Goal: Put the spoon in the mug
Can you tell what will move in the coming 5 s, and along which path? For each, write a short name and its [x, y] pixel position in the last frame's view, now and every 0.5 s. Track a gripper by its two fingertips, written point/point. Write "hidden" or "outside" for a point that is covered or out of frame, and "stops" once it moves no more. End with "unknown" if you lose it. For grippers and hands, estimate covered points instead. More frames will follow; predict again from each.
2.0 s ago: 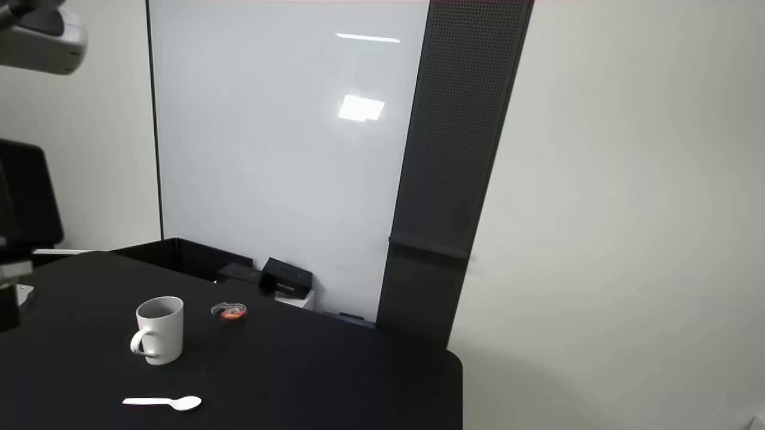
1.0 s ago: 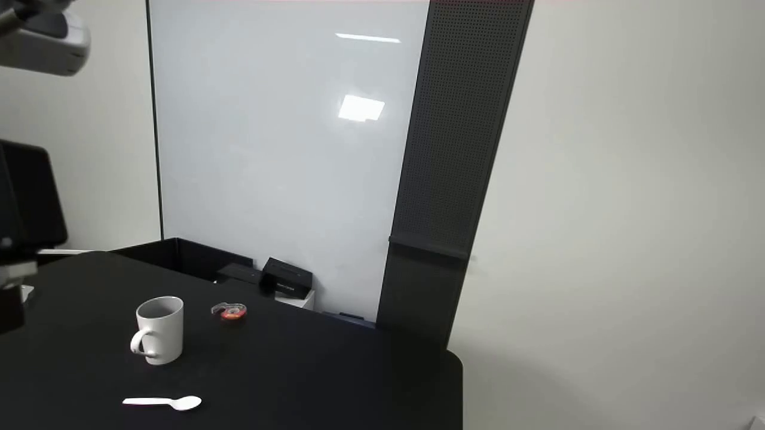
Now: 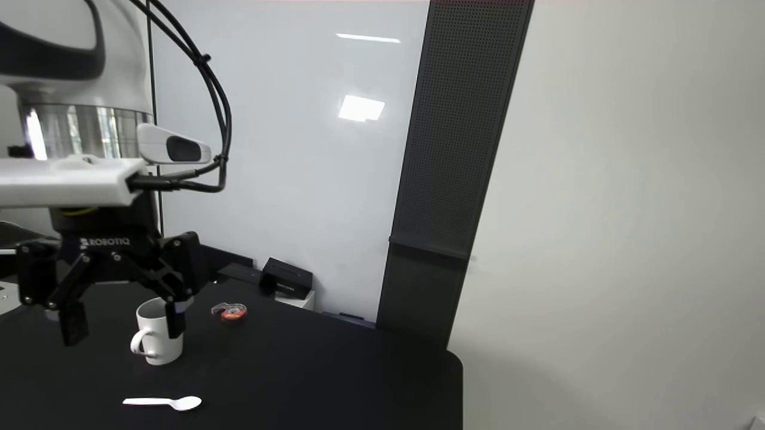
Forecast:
gripper: [176, 330]/[85, 336] [225, 341]/[162, 337] [212, 350]/[172, 331] [180, 346]/[166, 317] [181, 339]/[186, 307] [186, 343]/[198, 313] [188, 342]/[200, 312] [184, 351]/[194, 320] [184, 362]/[194, 330] [178, 378]/[189, 346] [172, 391]/[183, 358]

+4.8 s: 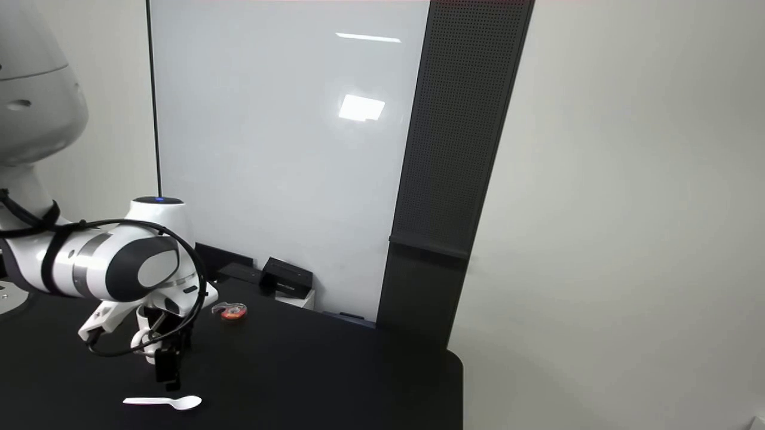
white plastic spoon: [165, 403] [165, 403] [165, 403] [165, 403] [184, 390] [204, 377] [224, 363] [224, 335] [224, 307] [221, 283] [206, 277]
gripper: [175, 386]/[186, 353] [166, 396]/[179, 363] [157, 407]/[174, 373] [158, 414]/[174, 381] [167, 403]/[175, 387] [184, 392]/[187, 387] [226, 366]/[228, 361] [237, 332]/[238, 328] [233, 300]/[234, 296] [224, 285]/[224, 281] [210, 278]/[209, 275]

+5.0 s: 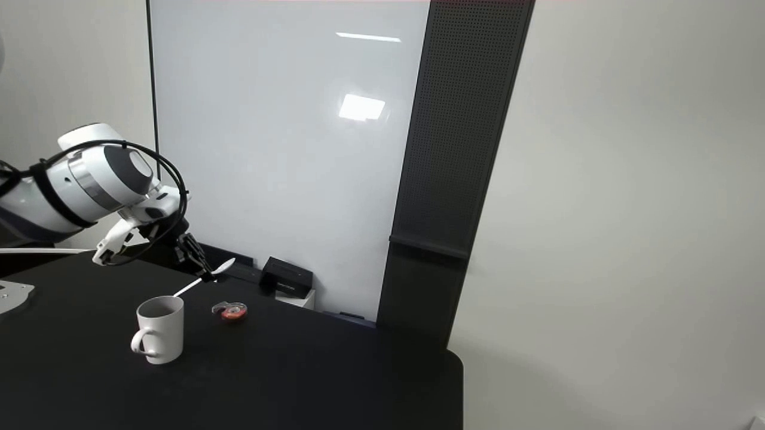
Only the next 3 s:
white plastic spoon: [206, 277] [197, 281] [192, 296] [178, 306] [164, 317] [161, 322] [161, 322]
gripper: [210, 278]/[209, 275] [200, 282]/[199, 279] [197, 296]/[196, 294] [177, 303]/[177, 300] [174, 307]/[171, 296] [184, 291]/[181, 275] [195, 285]/[187, 270]

